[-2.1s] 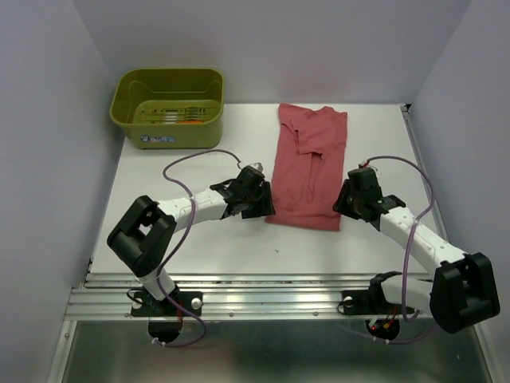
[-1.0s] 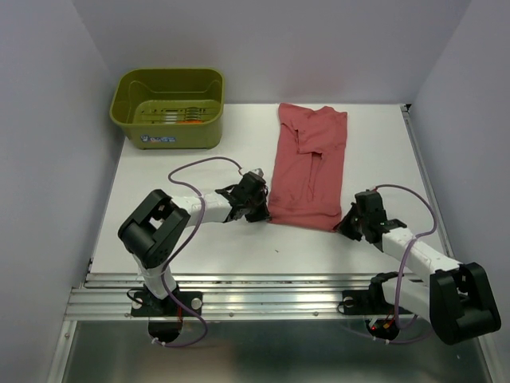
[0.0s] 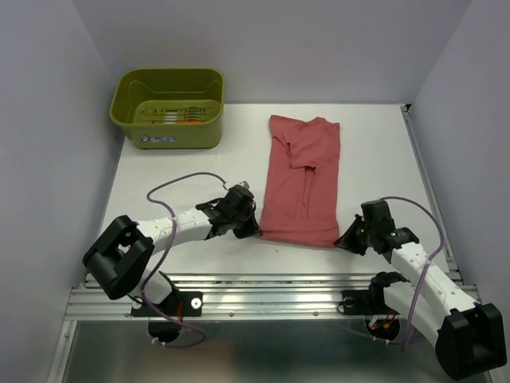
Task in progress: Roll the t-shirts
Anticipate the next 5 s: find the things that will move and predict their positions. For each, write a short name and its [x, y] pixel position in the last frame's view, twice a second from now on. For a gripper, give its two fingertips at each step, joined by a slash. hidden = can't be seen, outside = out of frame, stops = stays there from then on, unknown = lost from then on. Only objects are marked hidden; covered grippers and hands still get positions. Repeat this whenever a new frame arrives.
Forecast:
red t-shirt: [302, 183] [303, 178] [302, 176] [300, 180] [299, 182] [298, 183] [297, 182] [296, 182] [293, 176] [290, 172] [289, 174]
robot's left gripper: [261, 232]/[261, 232] [264, 221]/[264, 221] [264, 215]/[264, 215] [256, 230]/[256, 230] [253, 231]/[253, 231] [252, 237]/[252, 237] [255, 241]/[255, 241] [257, 239]/[257, 239] [262, 228]/[262, 228] [257, 230]/[257, 230] [254, 230]/[254, 230]
robot's right gripper: [336, 243]/[336, 243] [337, 231]/[337, 231] [337, 227]/[337, 227] [331, 239]/[339, 246] [335, 233]/[335, 233] [331, 221]/[331, 221] [331, 196]/[331, 196] [323, 177]/[323, 177] [318, 168]/[318, 168] [329, 178]/[335, 181] [328, 231]/[335, 234]

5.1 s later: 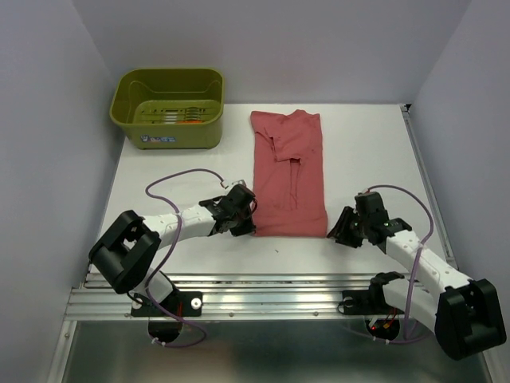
robot's left gripper: [254, 230]/[254, 230] [253, 232]/[253, 232] [253, 233]/[253, 233] [252, 236]/[252, 236] [255, 229]/[255, 229] [259, 214]/[259, 214] [258, 204]/[258, 204] [254, 200]/[256, 200] [242, 190]/[251, 187] [264, 207]/[264, 207] [263, 201]/[263, 201]
robot's right gripper: [326, 236]/[333, 240] [319, 232]/[325, 236] [322, 233]/[322, 233] [326, 237]/[326, 237] [327, 230]/[327, 230] [327, 221]/[327, 221] [324, 214]/[324, 214] [318, 201]/[324, 205] [321, 193]/[326, 195] [311, 215]/[311, 215] [310, 198]/[310, 198]

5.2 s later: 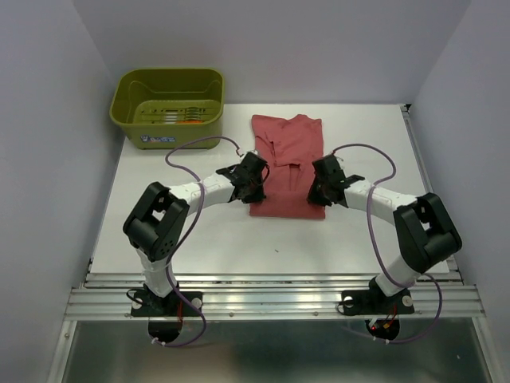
red t-shirt: [288, 168] [288, 168] [288, 168] [288, 168] [288, 168] [288, 168] [294, 172] [310, 183] [313, 187] stops
robot's left gripper: [262, 199]/[262, 199] [257, 189]/[257, 189] [261, 192]/[261, 192] [258, 193]/[258, 193] [255, 193]/[256, 193] [282, 204]/[282, 204] [277, 204]/[277, 204] [270, 199]/[270, 199] [256, 185]/[256, 185] [237, 183]/[242, 182] [231, 192]/[252, 185]
robot's right gripper: [310, 199]/[310, 199] [312, 187]/[312, 187] [321, 197]/[321, 197] [322, 197]/[322, 197] [323, 201]/[324, 202] [309, 200]/[309, 200] [312, 202]/[312, 202] [296, 229]/[296, 229] [295, 219]/[299, 219] [280, 233]/[295, 226] [287, 237]/[290, 235]

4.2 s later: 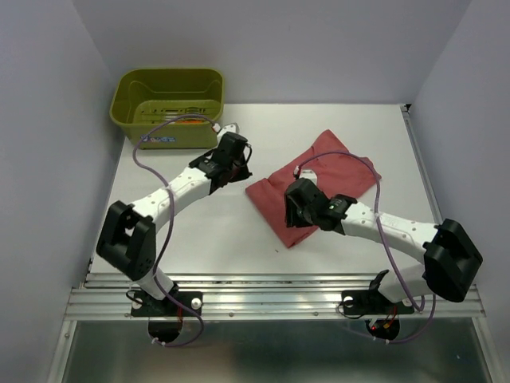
red t-shirt: [312, 188] [312, 188] [312, 188] [310, 189] [309, 189] [309, 190] [309, 191] [308, 192] [307, 192] stops
robot's left gripper: [246, 173]/[247, 173] [235, 189]/[245, 186] [232, 196]/[253, 189] [240, 209]/[261, 202] [249, 208]/[266, 200] [256, 206]/[256, 205] [255, 206]/[255, 206] [253, 207]/[254, 207] [244, 209]/[259, 203] [236, 196]/[255, 189] [232, 191]/[251, 183]
robot's right gripper: [286, 219]/[299, 218] [278, 238]/[294, 230] [287, 235]/[288, 235] [280, 232]/[281, 232] [279, 233]/[279, 233] [277, 237]/[289, 232] [269, 240]/[288, 228] [278, 238]/[283, 234] [274, 237]/[274, 237] [268, 237]/[268, 237] [272, 233]/[272, 233]

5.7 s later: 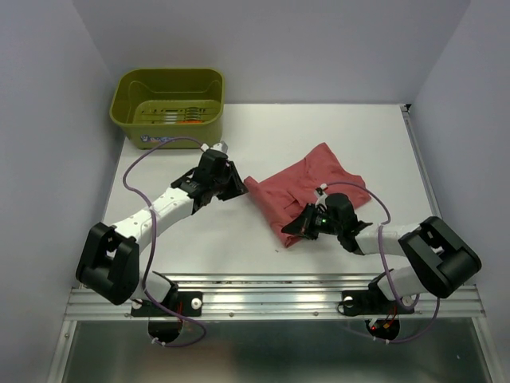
red t-shirt: [306, 195] [307, 195] [308, 195] [309, 195] [309, 195] [309, 195] [309, 195] [308, 195] [306, 195] [298, 206] [294, 211]
robot's left gripper: [242, 192]/[247, 190] [258, 197]/[258, 197] [266, 190]/[266, 190] [269, 191]/[269, 191] [270, 192]/[270, 192] [270, 191]/[270, 191] [269, 191]/[269, 191] [269, 182]/[269, 182] [268, 186]/[268, 186] [252, 193]/[252, 193] [238, 170]/[238, 170]
robot's right gripper: [281, 231]/[281, 231] [281, 231]/[281, 231] [283, 231]/[283, 231] [285, 230]/[288, 232] [297, 215]/[309, 219] [292, 222]/[295, 222] [301, 229]/[303, 229] [295, 217]/[297, 217] [297, 228]/[298, 228] [283, 245]/[285, 245] [267, 232]/[277, 229]

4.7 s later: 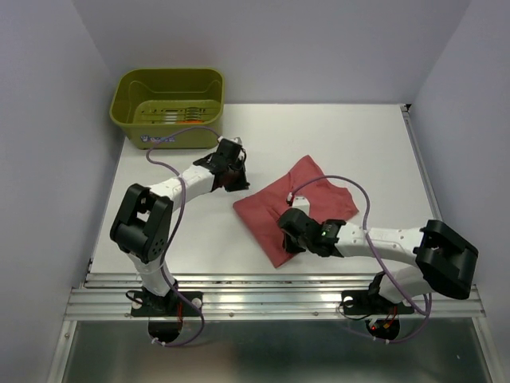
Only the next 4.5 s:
robot's left gripper: [248, 187]/[248, 187] [233, 167]/[233, 167] [223, 183]/[225, 183] [218, 203]/[238, 196] [225, 211]/[245, 203] [235, 209]/[252, 200] [248, 204]/[248, 204] [246, 204]/[246, 204] stops
robot's right gripper: [284, 244]/[286, 243] [262, 245]/[277, 237] [266, 257]/[277, 250] [271, 251]/[273, 249] [268, 238]/[270, 238] [264, 242]/[266, 241] [266, 243]/[272, 241] [256, 247]/[275, 236] [260, 252]/[275, 242] [266, 247]/[268, 245]

